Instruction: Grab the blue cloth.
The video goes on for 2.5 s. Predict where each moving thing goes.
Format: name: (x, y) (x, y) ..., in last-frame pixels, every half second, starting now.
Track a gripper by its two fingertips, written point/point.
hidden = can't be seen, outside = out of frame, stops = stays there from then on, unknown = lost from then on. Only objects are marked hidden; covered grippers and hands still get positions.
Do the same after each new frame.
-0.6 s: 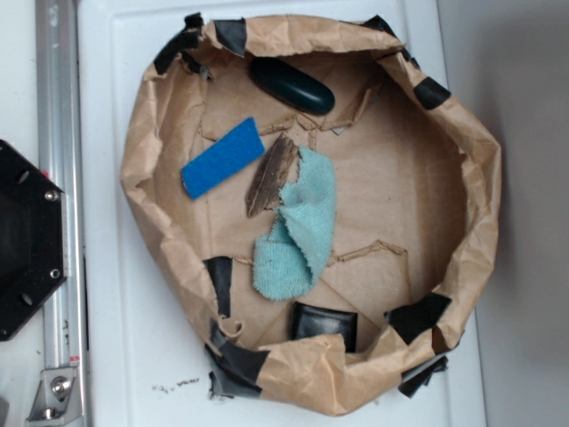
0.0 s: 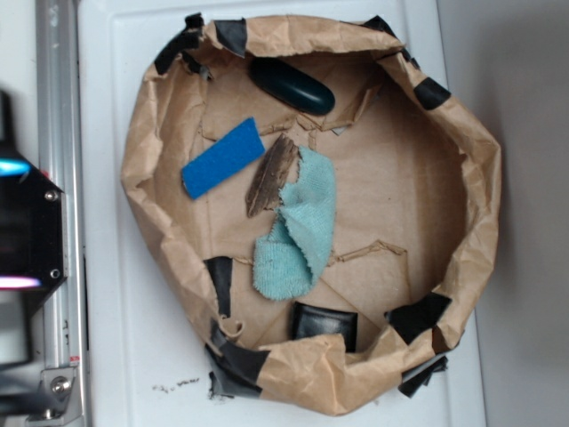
robot's right gripper: (28, 164)/(33, 309) (297, 168)/(282, 271) (312, 195)/(282, 276) (301, 232)/(275, 288) (320, 216)/(307, 249) (331, 173)/(326, 200)

